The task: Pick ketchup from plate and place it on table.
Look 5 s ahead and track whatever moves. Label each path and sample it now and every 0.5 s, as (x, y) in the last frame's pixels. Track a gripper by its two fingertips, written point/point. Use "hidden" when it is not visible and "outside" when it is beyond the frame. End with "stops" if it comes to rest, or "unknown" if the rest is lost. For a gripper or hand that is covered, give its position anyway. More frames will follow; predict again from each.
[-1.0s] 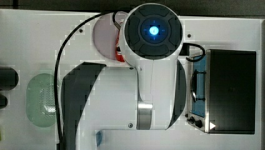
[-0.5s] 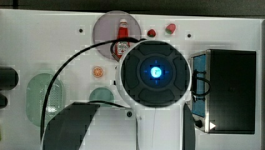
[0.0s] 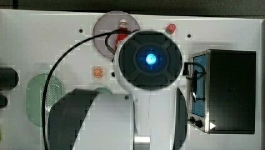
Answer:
red ketchup bottle: (122, 42) hidden hidden hidden hidden (122, 41) (121, 39) (120, 38) (120, 37) (126, 32) (143, 62)
gripper: (147, 87)/(124, 67) (146, 73)/(124, 60) (141, 66)/(121, 56) (134, 56)/(115, 52) (134, 49)/(116, 47) (133, 51)/(117, 49) (132, 52)/(116, 51) (129, 50)/(117, 49) (131, 51)/(118, 50) (138, 47)/(120, 44) (152, 82)/(136, 76)

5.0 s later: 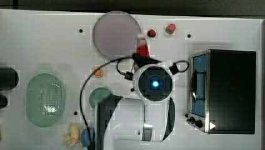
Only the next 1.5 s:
red ketchup bottle: (144, 64) (139, 80) (137, 84) (135, 83)
gripper: (152, 85)/(136, 79) (147, 99)/(135, 94) (145, 94)/(129, 87) (146, 95)/(129, 86)

